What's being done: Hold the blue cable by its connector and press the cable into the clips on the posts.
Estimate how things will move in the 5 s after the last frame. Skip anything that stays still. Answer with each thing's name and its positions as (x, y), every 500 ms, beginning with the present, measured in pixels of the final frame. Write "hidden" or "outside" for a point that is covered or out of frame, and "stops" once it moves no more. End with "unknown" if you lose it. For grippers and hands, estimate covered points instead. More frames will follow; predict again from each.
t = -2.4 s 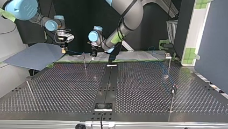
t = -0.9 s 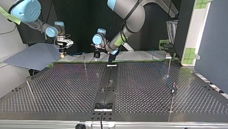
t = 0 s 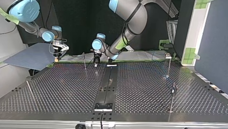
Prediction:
blue cable: (125, 65) (126, 63) (126, 59) (127, 56) stops
robot's left gripper: (96, 66) (96, 64) (95, 60) (90, 53) (91, 48) (86, 50) (84, 50) (85, 50) (86, 49) (87, 47) (86, 50)

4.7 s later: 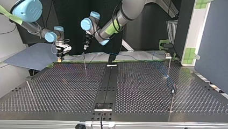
robot's left gripper: (86, 47) (86, 51) (90, 49) (95, 46) (96, 44) (99, 44) (102, 42) (110, 40) (113, 37) stops
robot's right gripper: (62, 60) (62, 60) (62, 60) (63, 59) (63, 59) (64, 59) (61, 61) (59, 60) (56, 62) stops

